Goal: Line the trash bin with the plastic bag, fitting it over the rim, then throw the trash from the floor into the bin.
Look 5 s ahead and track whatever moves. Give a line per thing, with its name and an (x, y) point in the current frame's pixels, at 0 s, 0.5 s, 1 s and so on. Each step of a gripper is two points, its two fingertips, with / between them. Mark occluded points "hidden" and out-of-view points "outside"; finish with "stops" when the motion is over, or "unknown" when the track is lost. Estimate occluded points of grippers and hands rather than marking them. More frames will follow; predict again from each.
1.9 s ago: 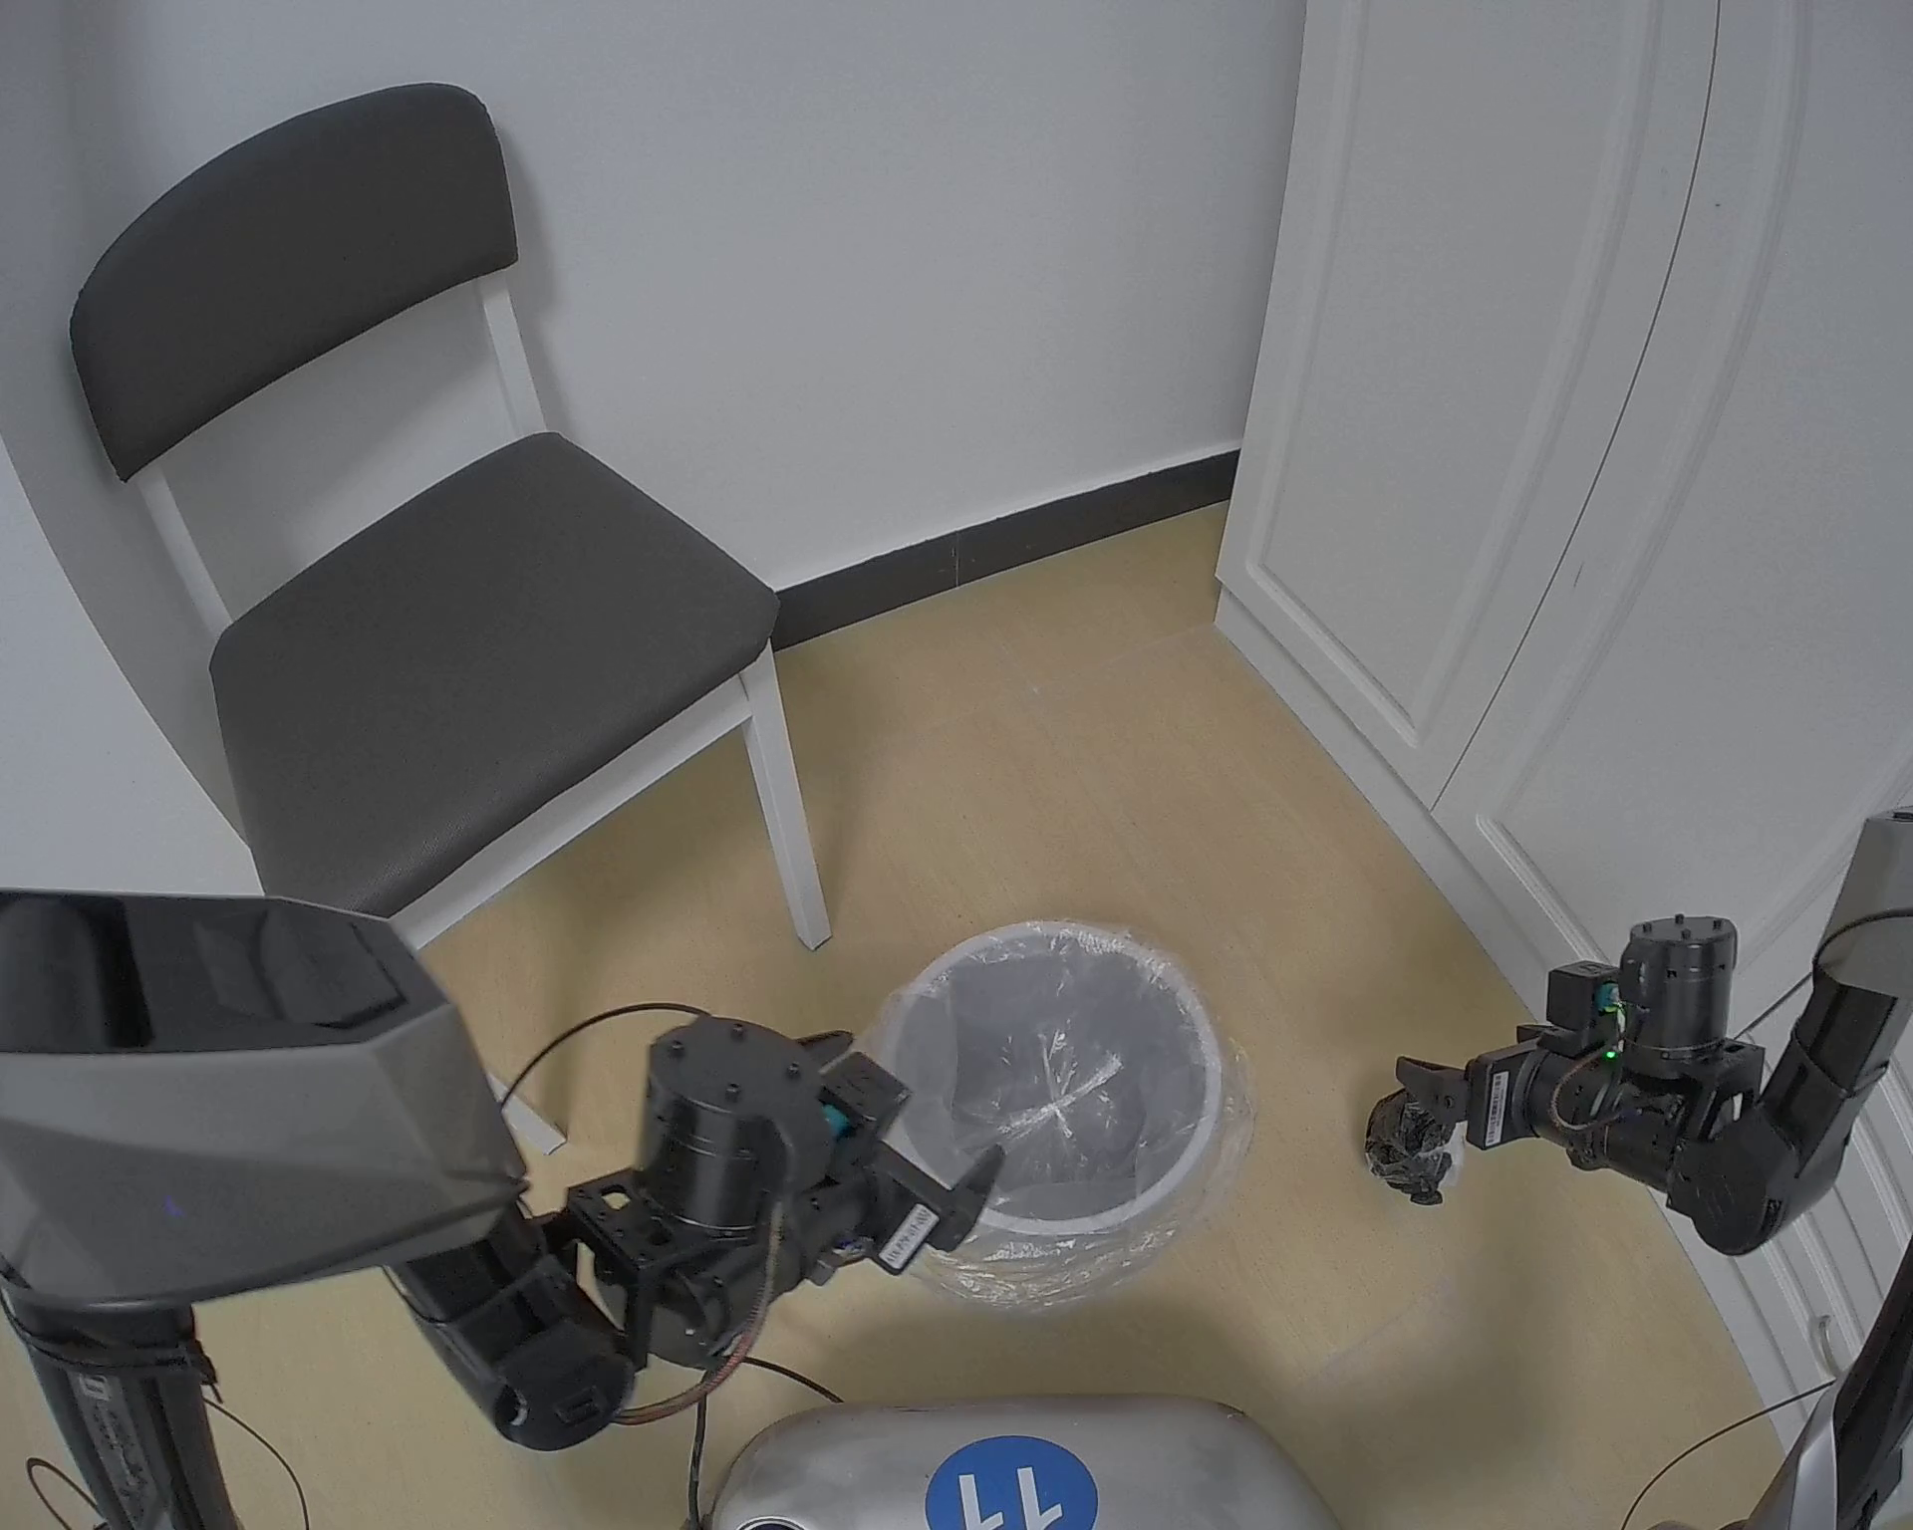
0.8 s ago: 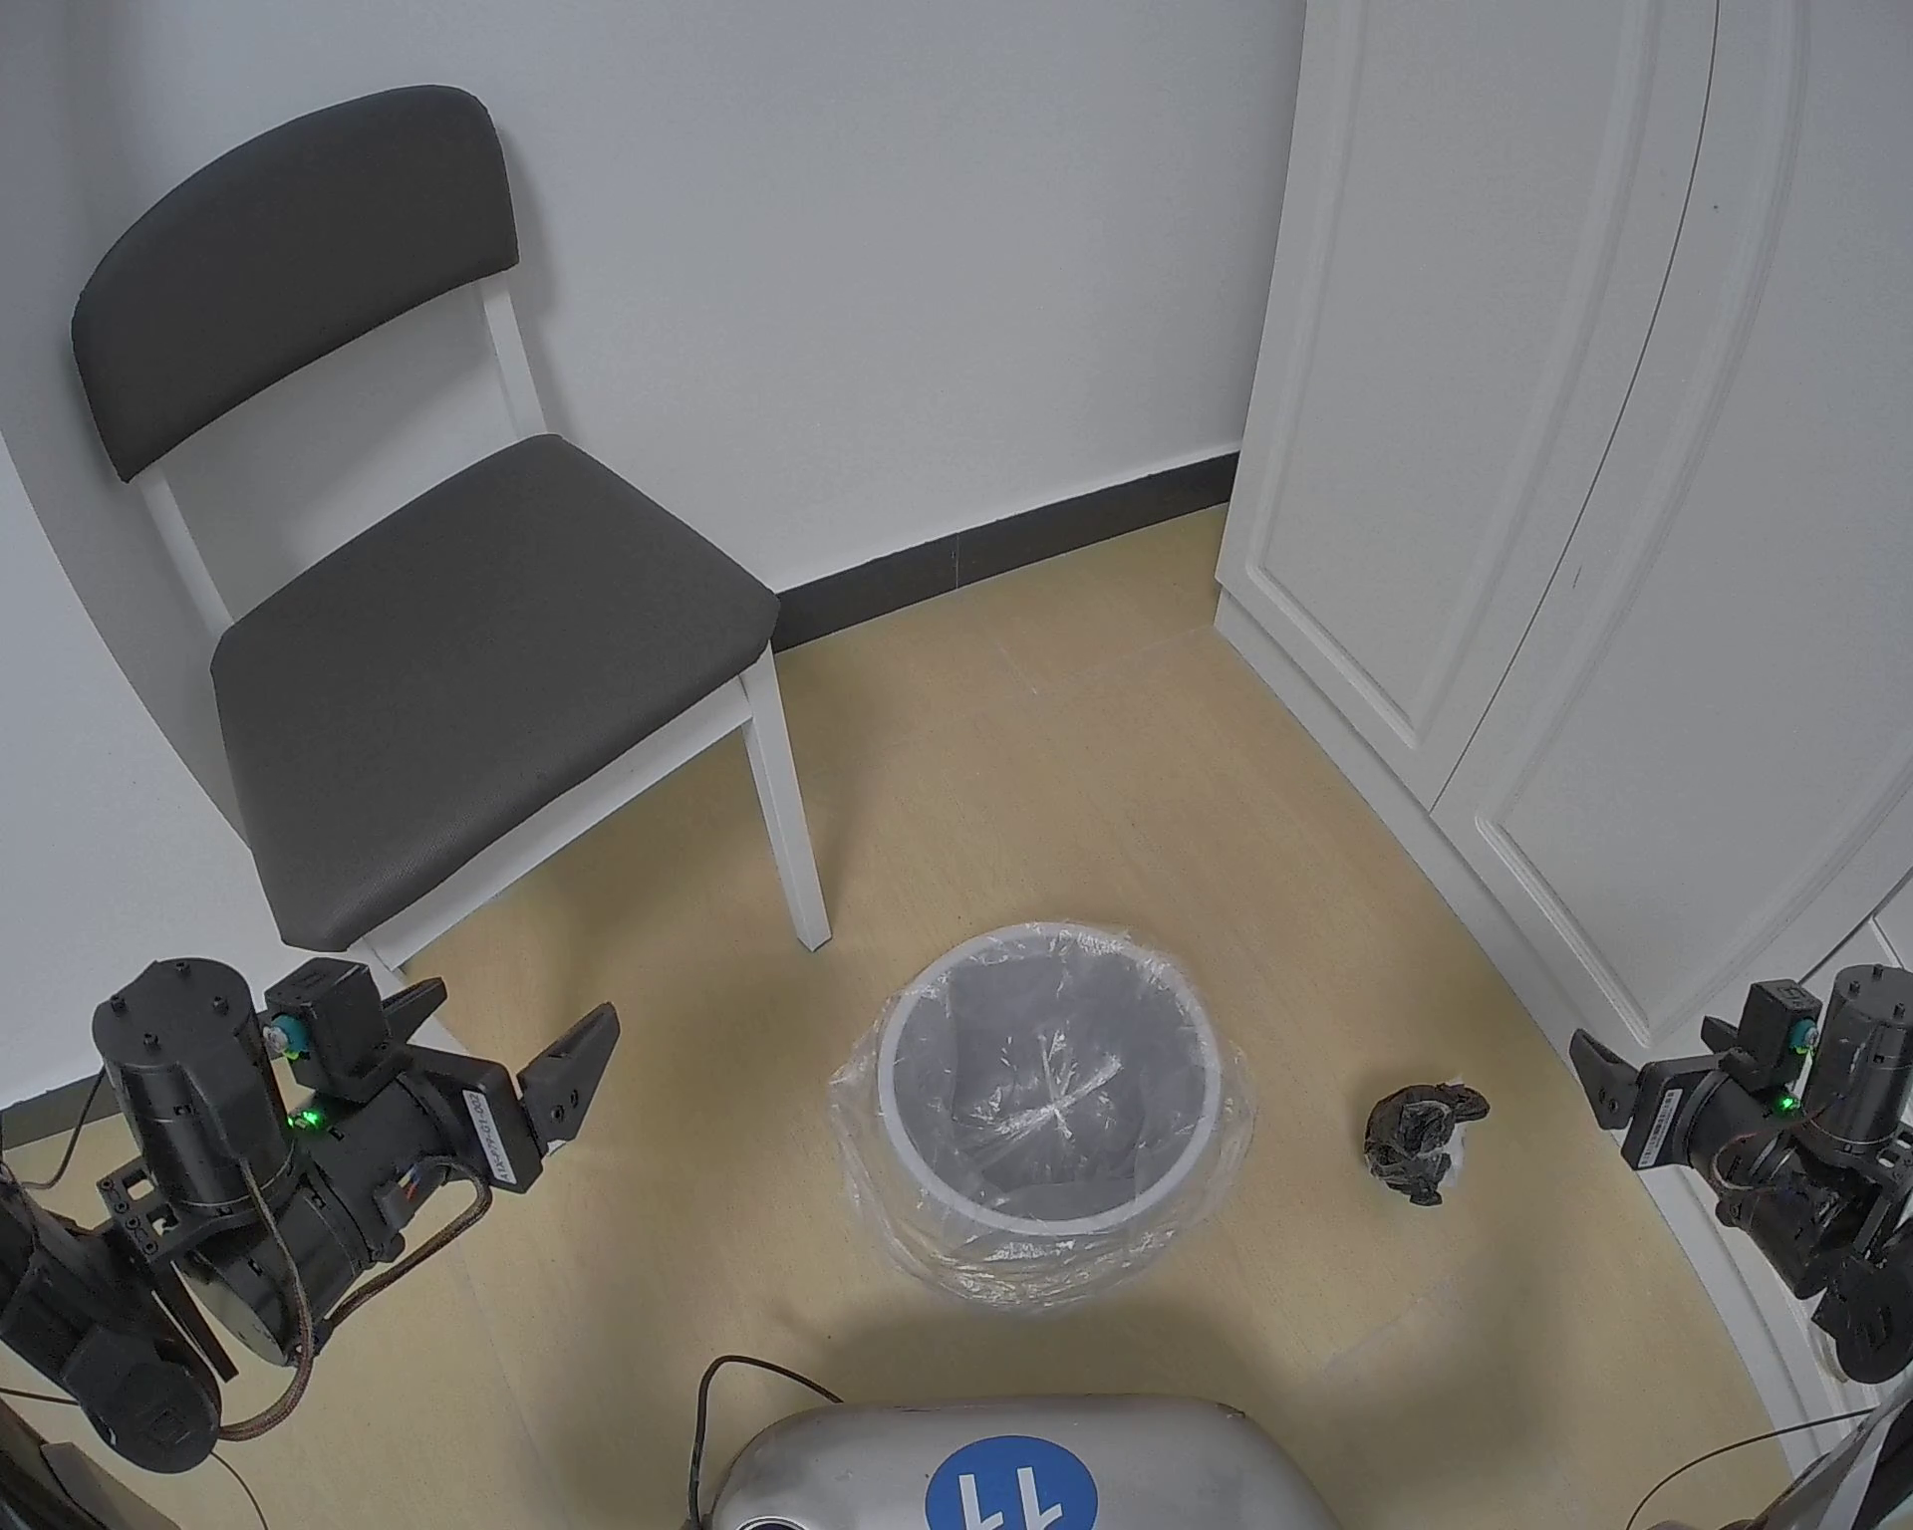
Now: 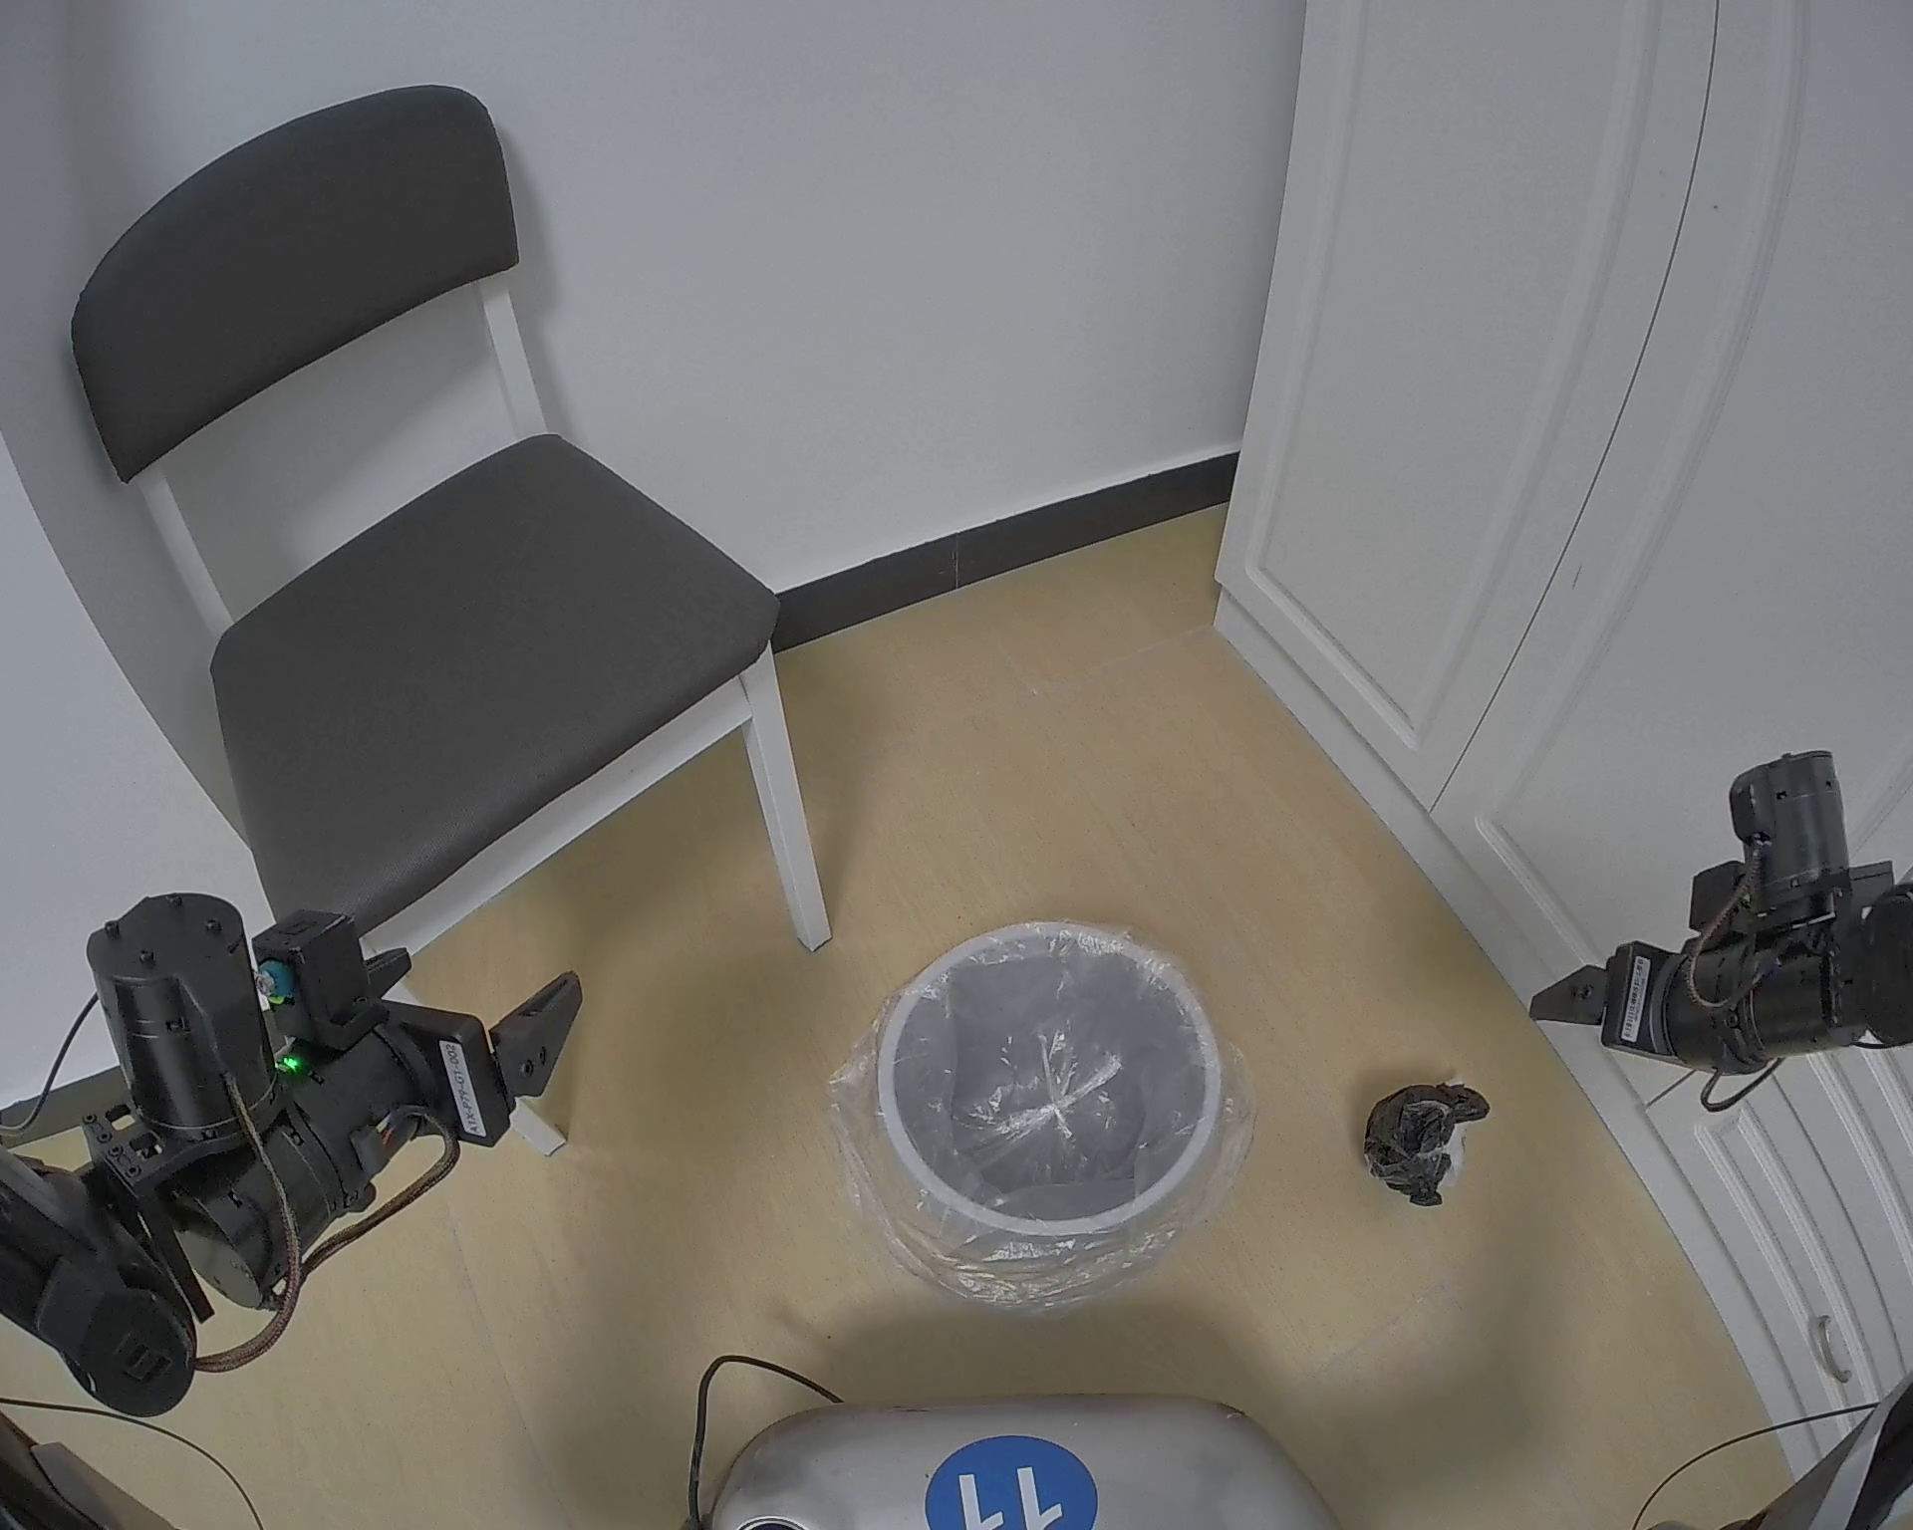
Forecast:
crumpled black and white trash: (1423, 1142) (1423, 1142) (1423, 1142) (1423, 1142) (1423, 1142) (1423, 1142) (1423, 1142) (1430, 1147) (1444, 1116) (1392, 1085) (1375, 1033)
robot's left gripper: (407, 961)/(568, 982) (406, 963)/(567, 984) (398, 962)/(557, 981) (420, 989)/(578, 1010) (429, 1001)/(587, 1025) (435, 1010)/(594, 1035) stops
robot's right gripper: (1541, 1010)/(1652, 1039) (1481, 1059)/(1577, 1101) (1443, 999)/(1533, 1039) (1399, 1002)/(1488, 1038) (1379, 1056)/(1471, 1084) (1383, 1073)/(1474, 1099) (1380, 1104)/(1472, 1124) (1419, 1115)/(1435, 1118) (1444, 1084)/(1451, 1086) (1389, 1046)/(1395, 1048) (1377, 1002)/(1383, 1006)

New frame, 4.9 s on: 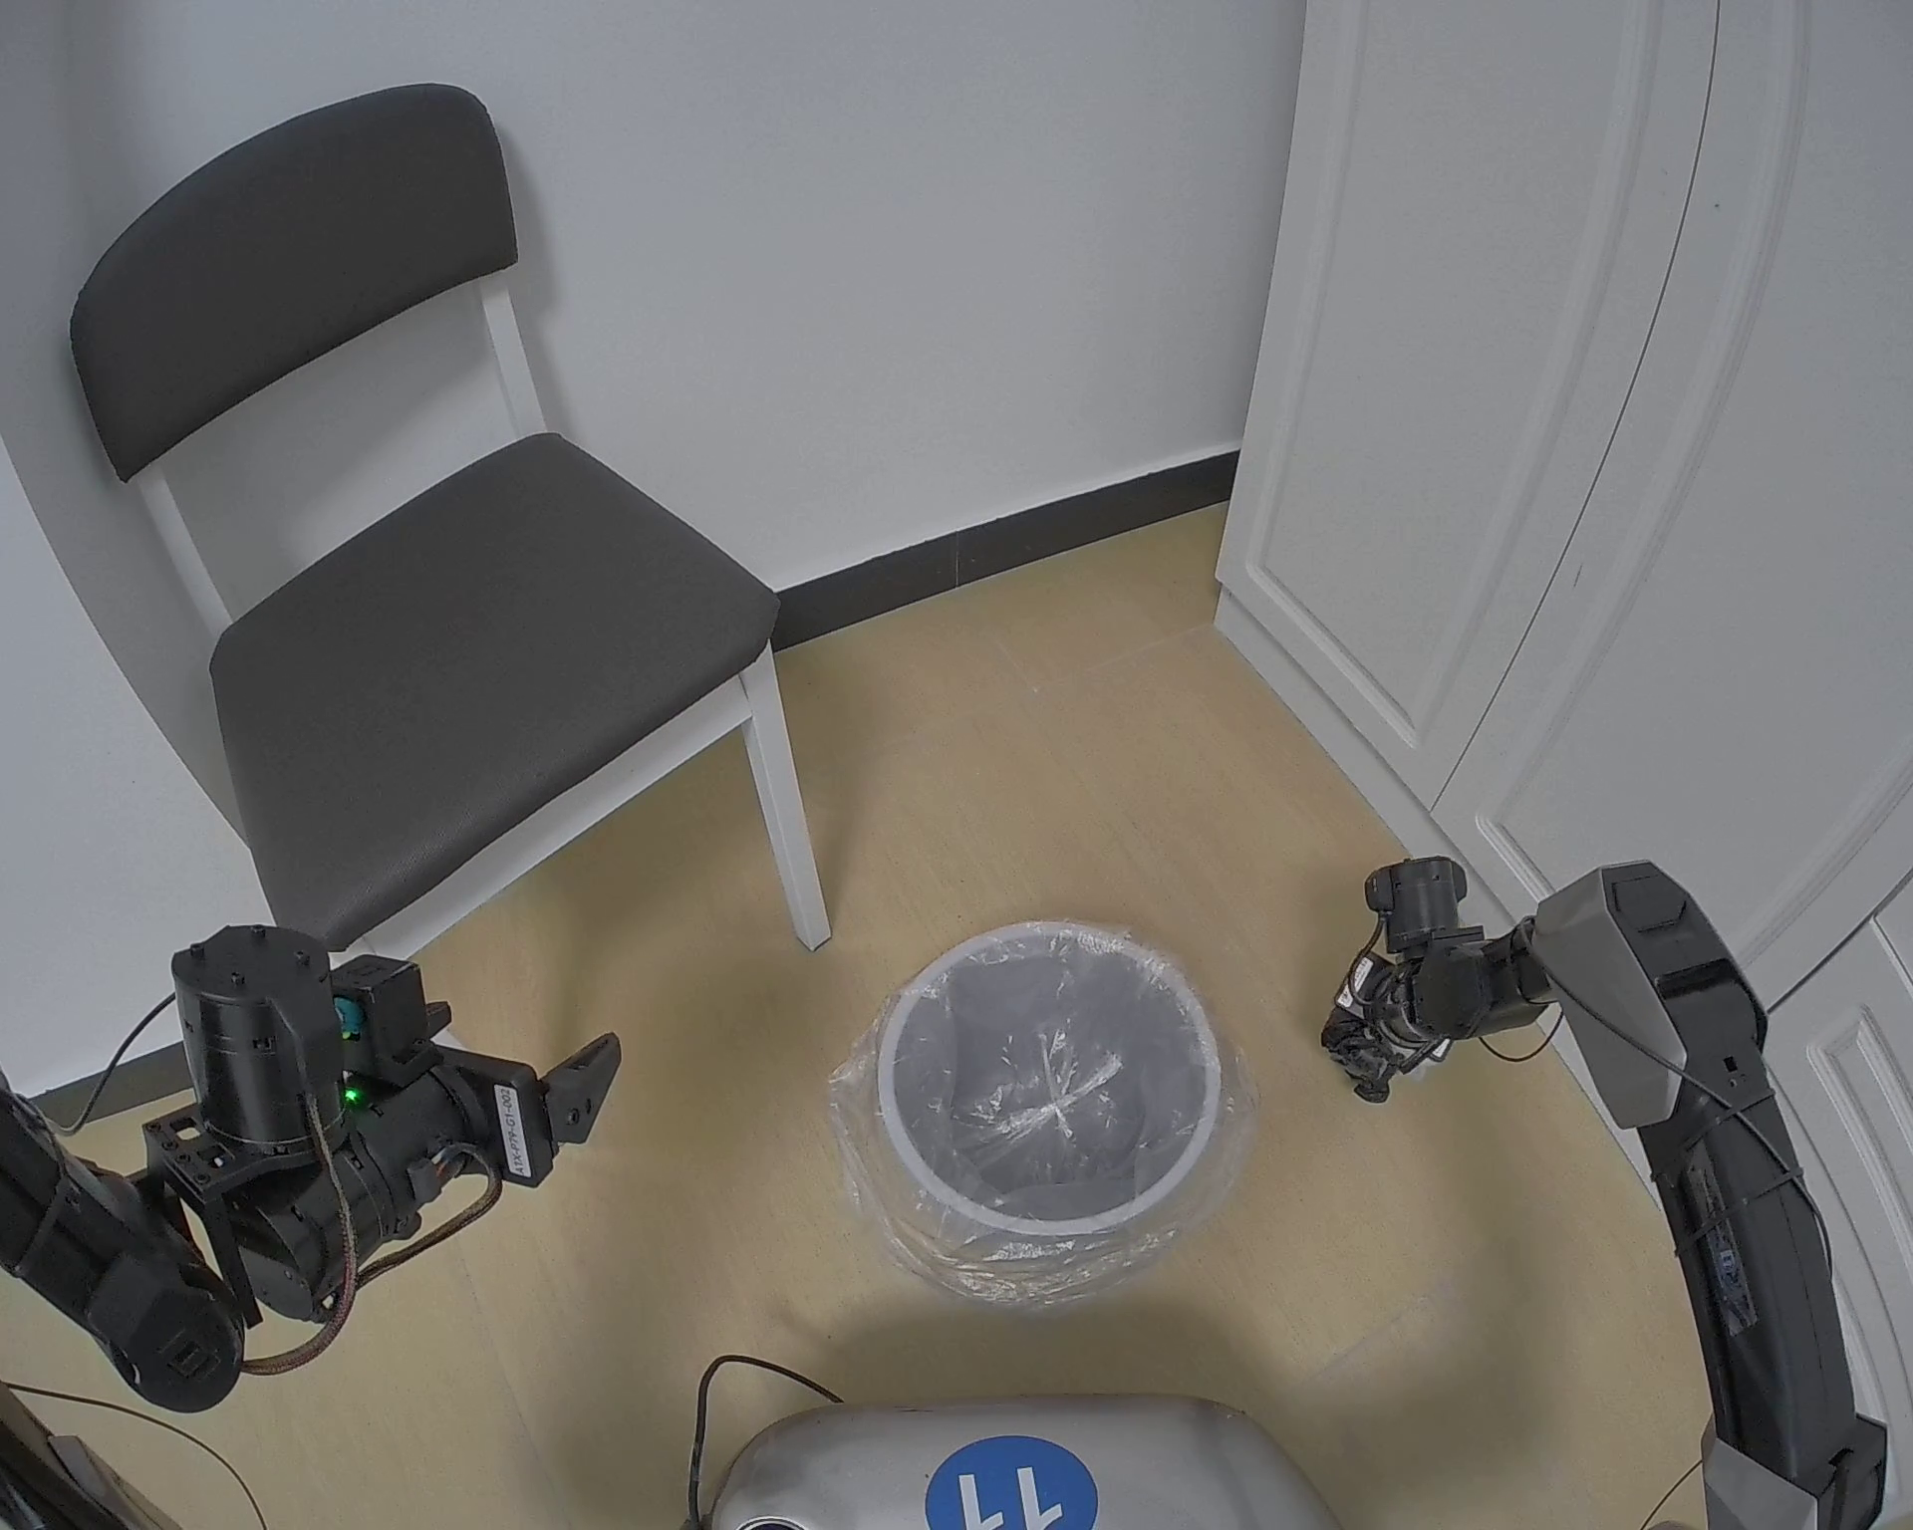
crumpled black and white trash: (1378, 1040) (1363, 1004) (1348, 902) (1306, 852) (1188, 862) (1070, 873) (1067, 873) (1064, 1013) (1034, 1046) (1057, 1136) (1097, 1158)
robot's left gripper: (448, 1014)/(609, 1043) (410, 962)/(575, 992) (343, 894)/(514, 933) (332, 892)/(505, 939) (329, 882)/(502, 930) (321, 874)/(496, 927) (335, 894)/(510, 951) (357, 920)/(531, 977) stops
robot's right gripper: (1380, 1006)/(1386, 1009) (1371, 970)/(1377, 974) (1364, 867)/(1370, 873) (1325, 810)/(1332, 816) (1201, 749)/(1210, 756) (1085, 817)/(1093, 826) (1086, 833)/(1090, 843) (1080, 975)/(1083, 984) (1051, 1008)/(1055, 1016) (1070, 1124)/(1077, 1130) (1111, 1126)/(1120, 1132)

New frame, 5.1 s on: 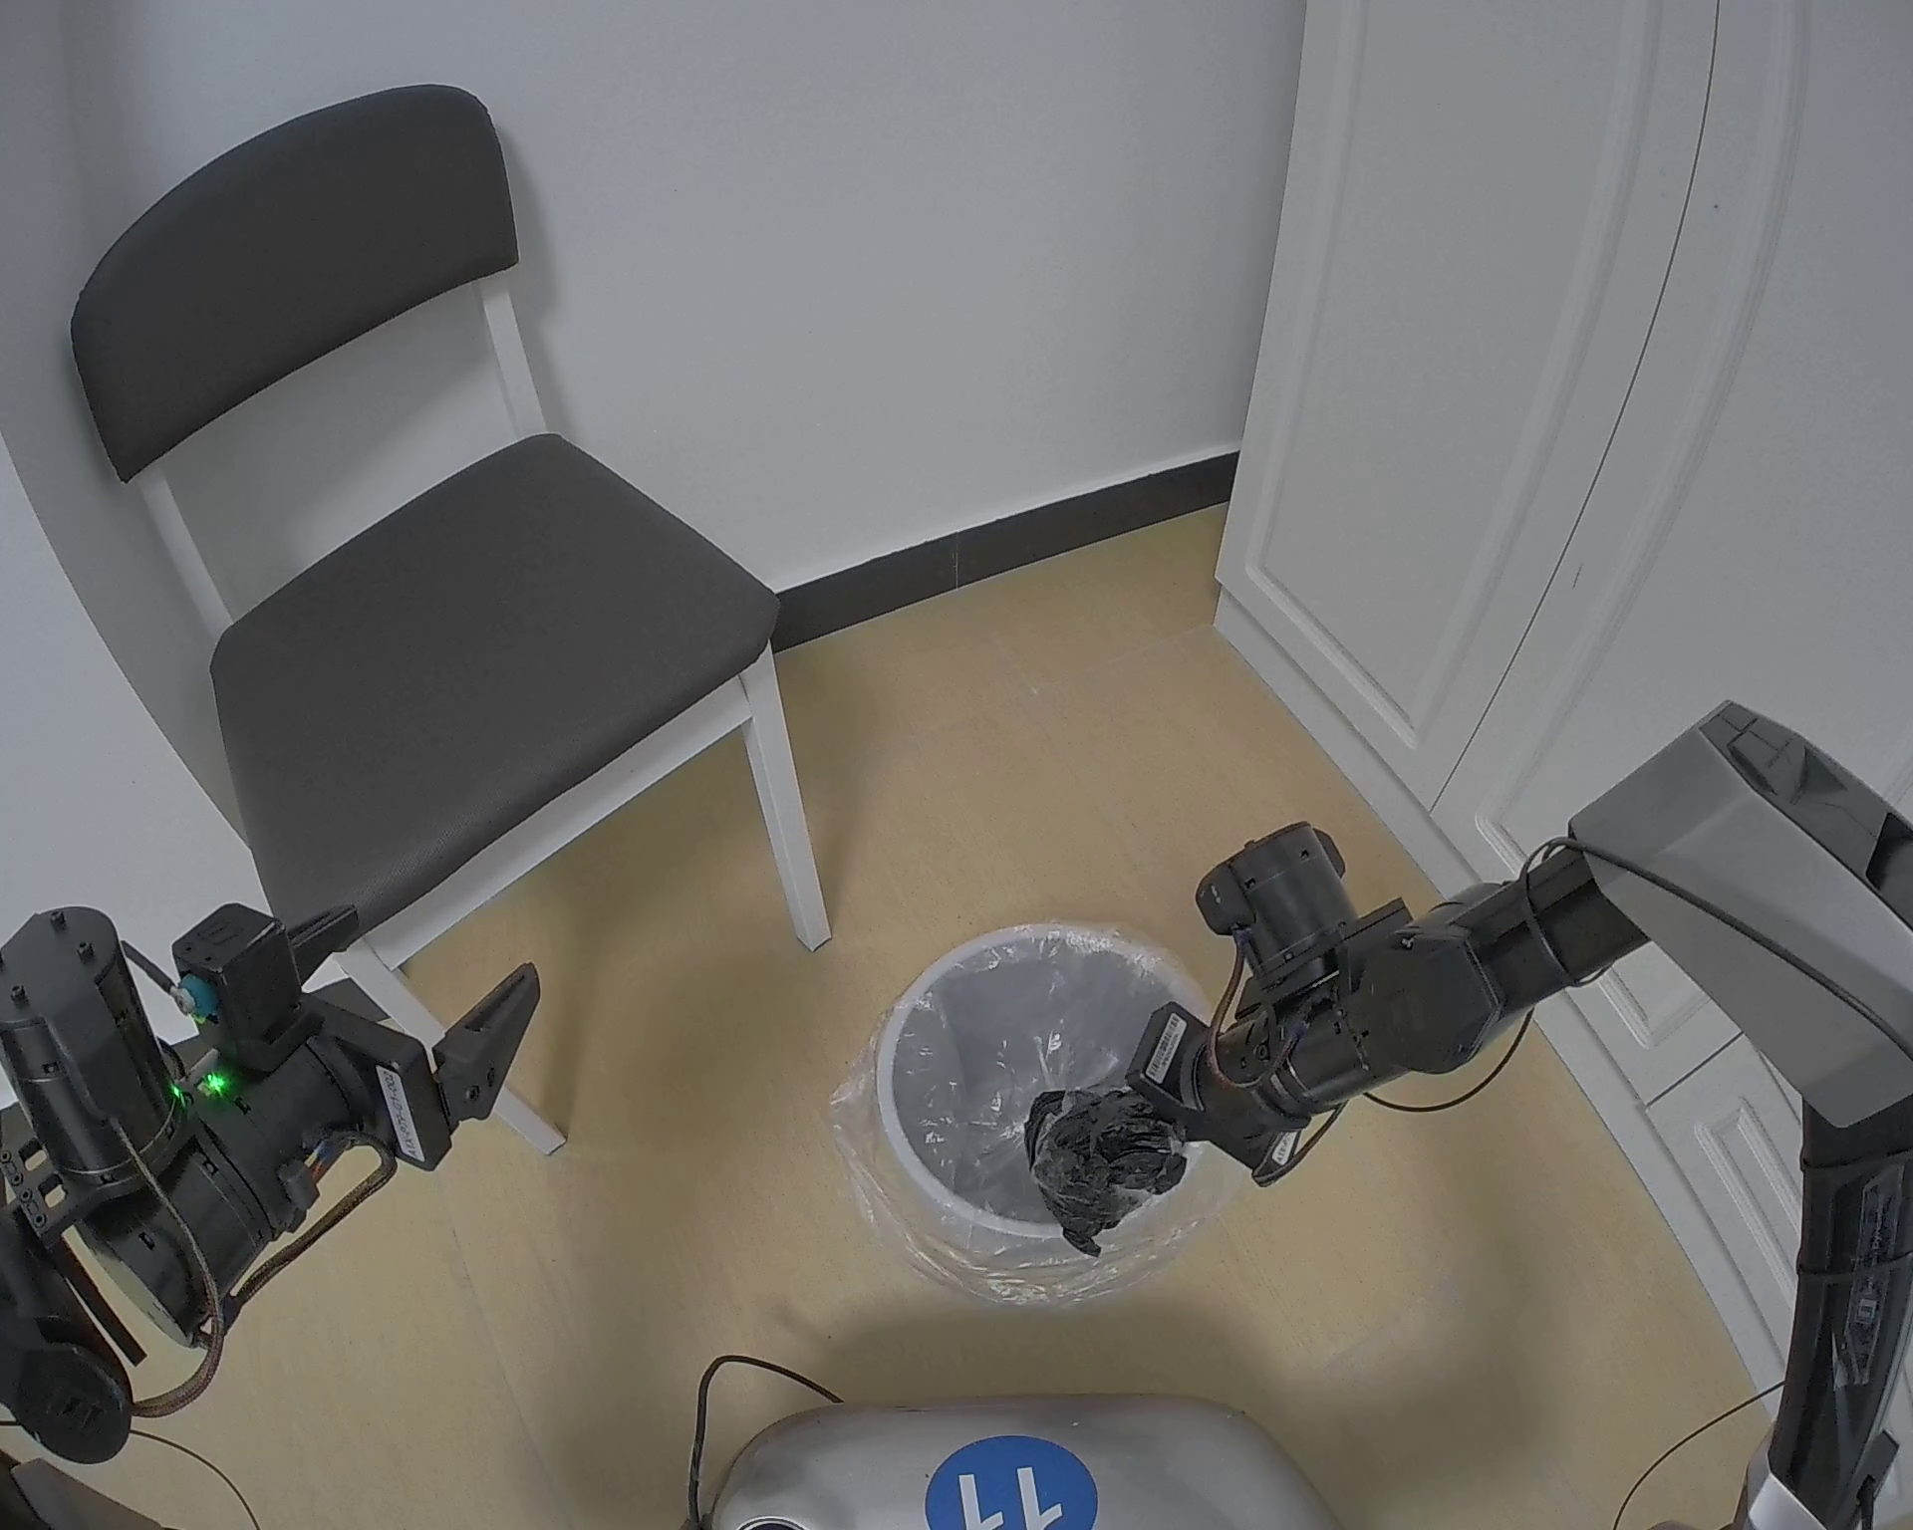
crumpled black and white trash: (1106, 1159) (1157, 1115) (1098, 1118) (1053, 1110) (1051, 1115) (1061, 1123) (1064, 1133) (1037, 1147) (1019, 1144) (1038, 1139) (1054, 1137)
robot's left gripper: (353, 919)/(526, 974) (352, 918)/(525, 973) (352, 918)/(525, 974) (353, 921)/(526, 976) (359, 932)/(531, 990) (364, 939)/(536, 997) (370, 944)/(542, 1003) (378, 953)/(549, 1012) (389, 960)/(559, 1021) stops
robot's right gripper: (1130, 1128)/(1139, 1133) (1187, 1073)/(1195, 1079) (1106, 1074)/(1115, 1080) (1069, 1067)/(1077, 1073) (1051, 1075)/(1059, 1080) (1078, 1085)/(1087, 1090) (1066, 1093)/(1075, 1096) (1042, 1116)/(1050, 1119) (1014, 1112)/(1023, 1115) (1036, 1093)/(1044, 1096) (1058, 1103)/(1066, 1106)

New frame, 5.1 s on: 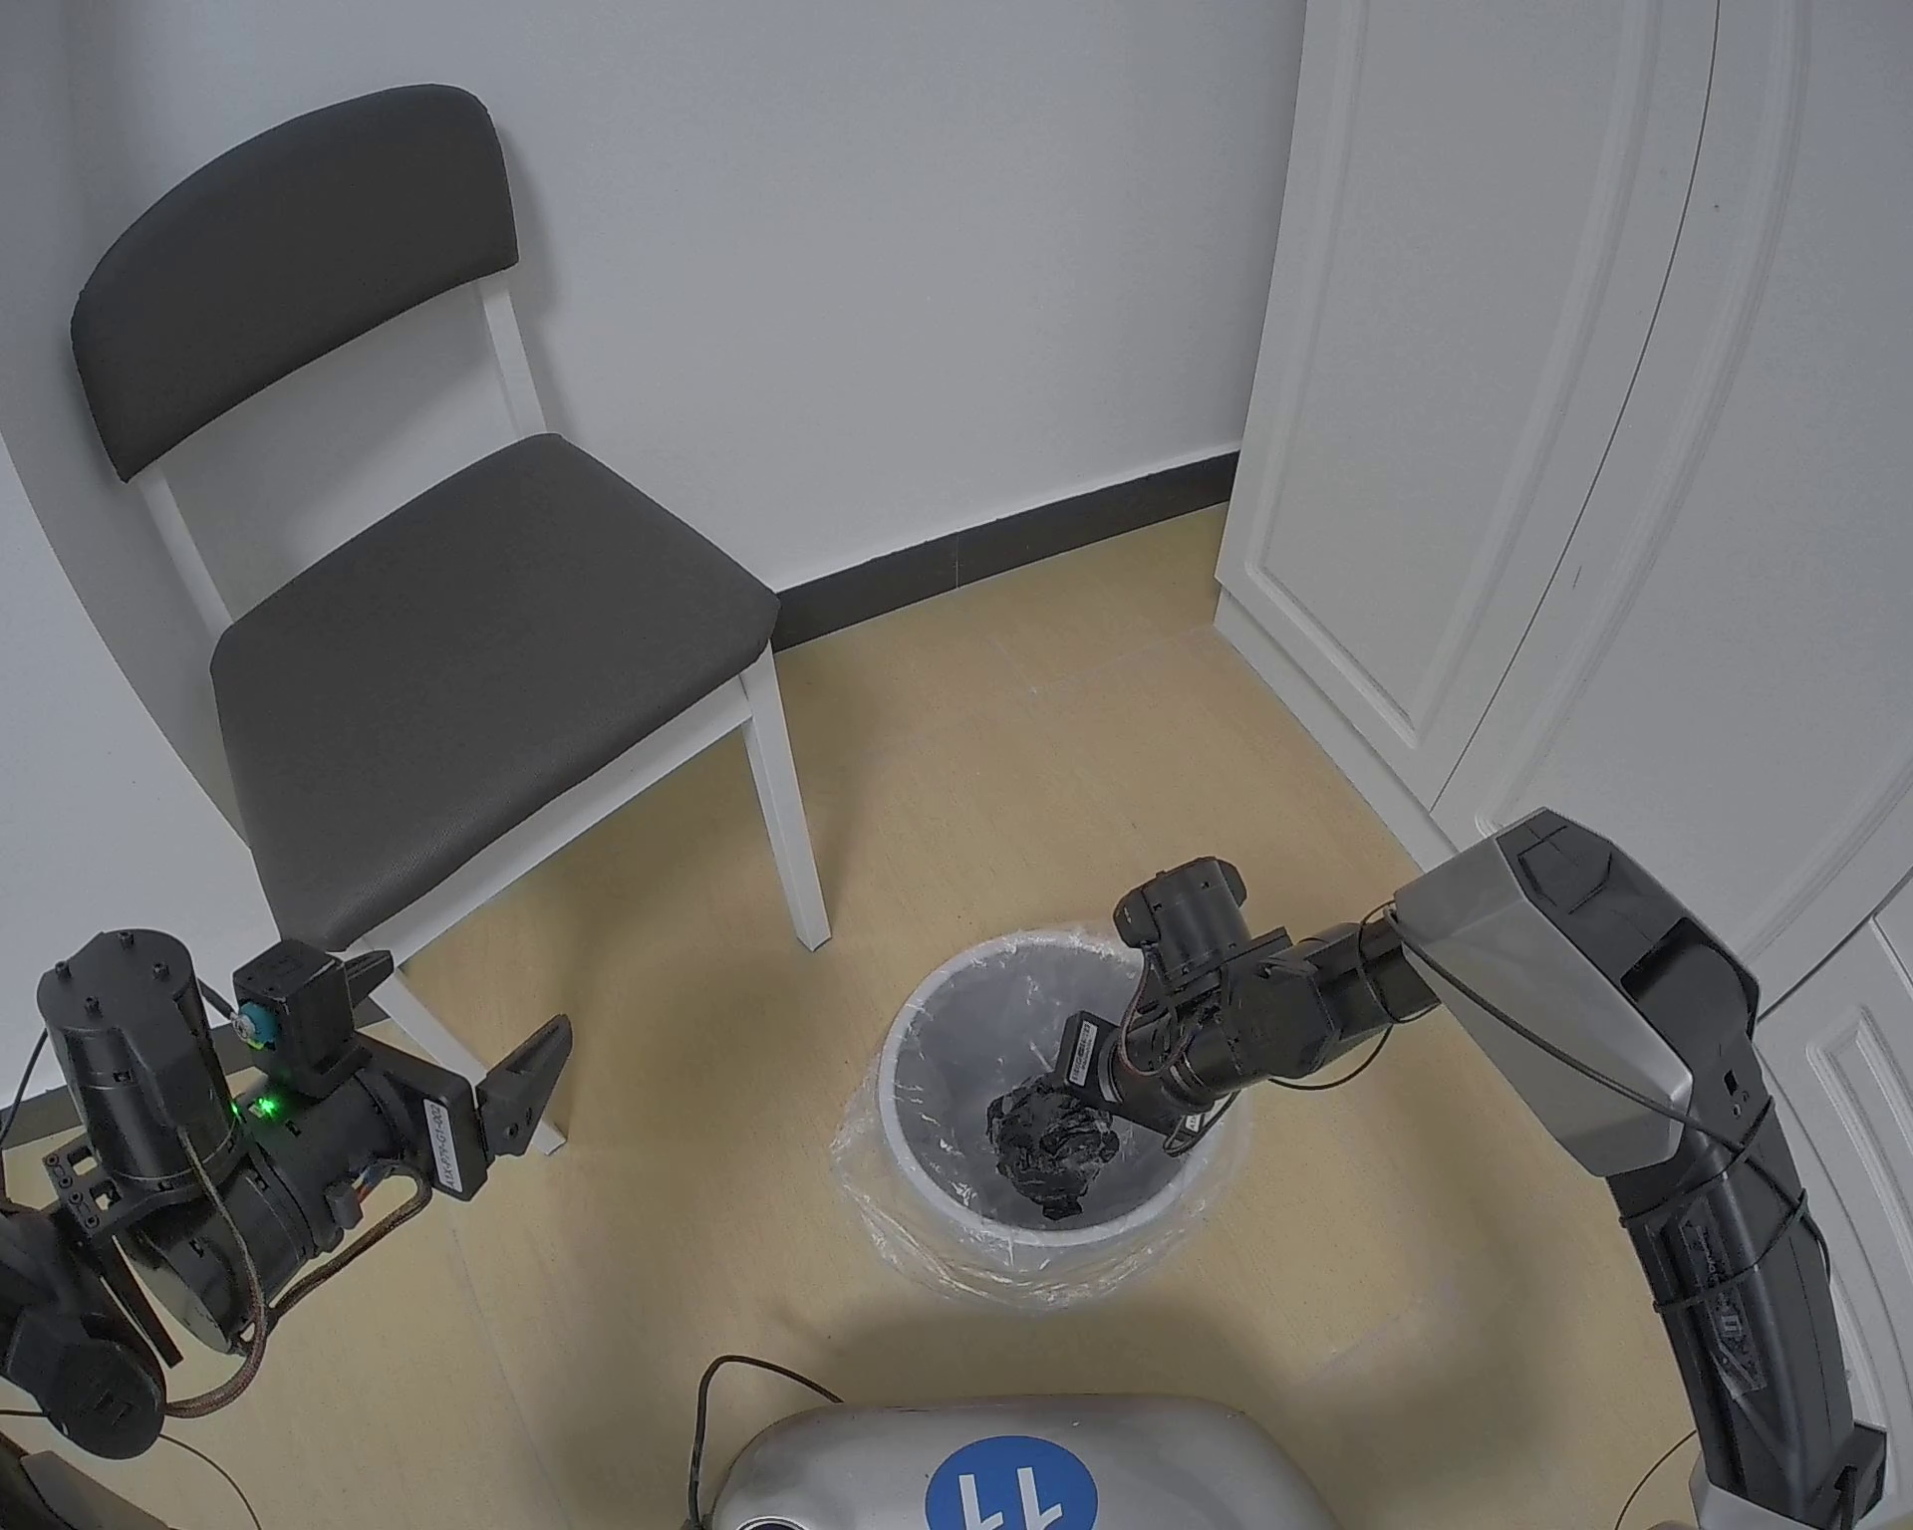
robot's left gripper: (388, 964)/(559, 1024) (388, 965)/(559, 1025) (388, 963)/(558, 1023) (386, 960)/(556, 1019) (364, 937)/(536, 995) (305, 895)/(476, 944) (120, 766)/(287, 805) outside/(132, 596) outside outside outside
robot's right gripper: (1058, 1104)/(1066, 1107) (1005, 1058)/(1113, 1108) (997, 974)/(1092, 1039) (995, 1004)/(1090, 1057) (1045, 1064)/(1161, 1034) (1327, 891)/(1458, 833) (1594, 683)/(1720, 669) (1811, 542)/(1906, 567) outside outside outside

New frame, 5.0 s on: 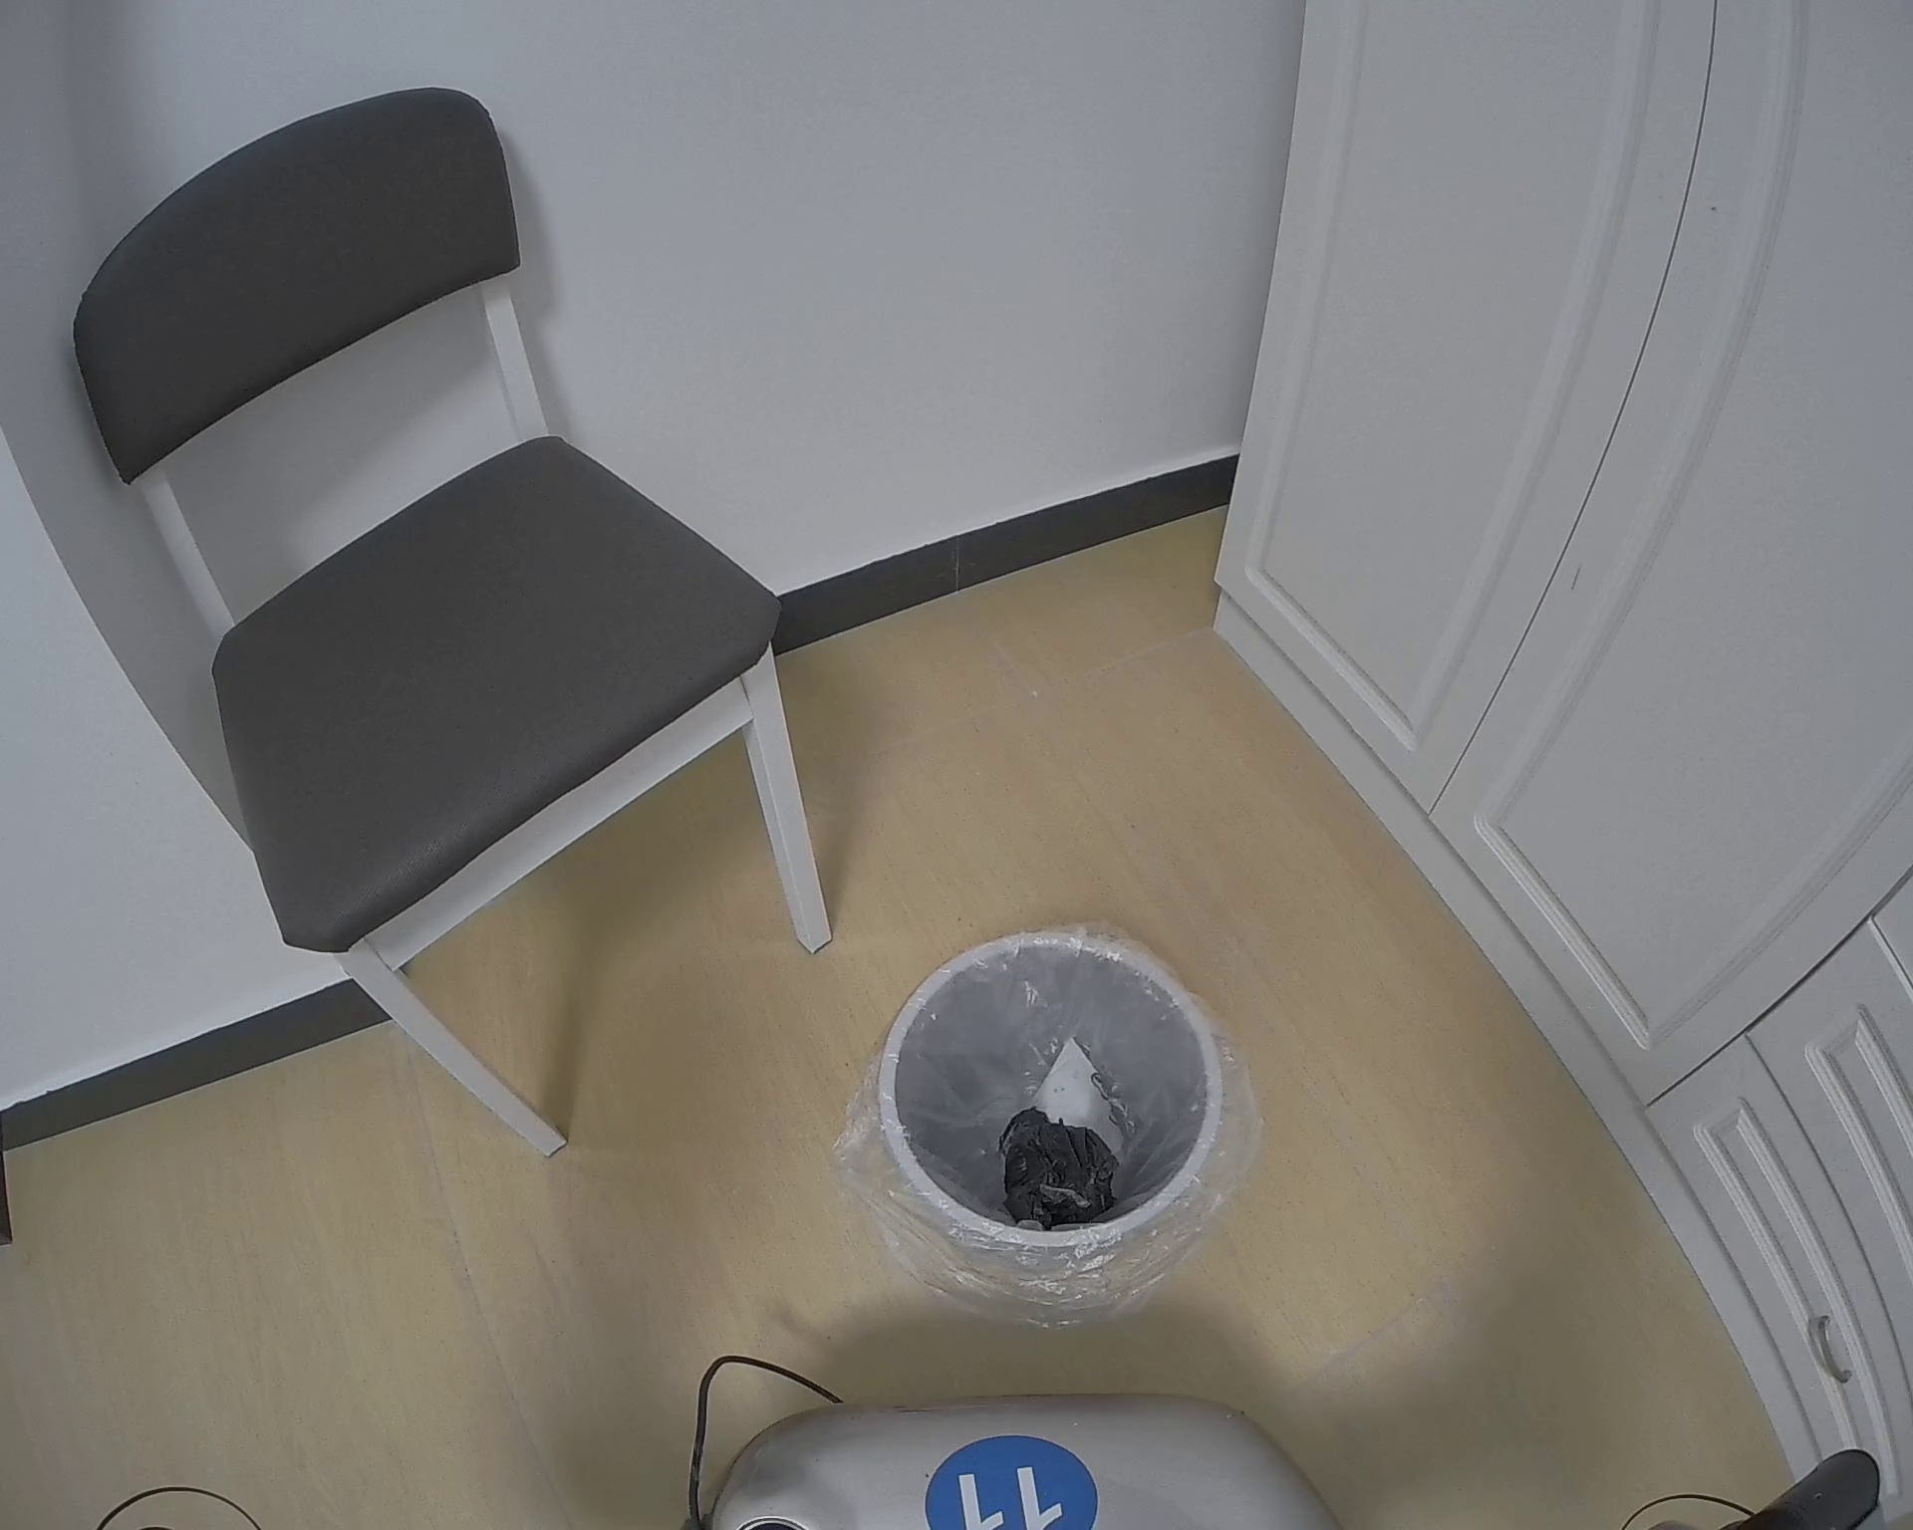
robot's left gripper: outside outside outside outside outside (7, 1220)/(129, 1275) (51, 1261)/(176, 1314) (75, 1277)/(205, 1338) (77, 1279)/(208, 1340) (83, 1280)/(220, 1351) (84, 1281)/(220, 1351)
robot's right gripper: outside outside outside outside outside outside outside outside (1871, 1227)/outside (1779, 1307)/(1894, 1205) (1776, 1310)/(1890, 1208)

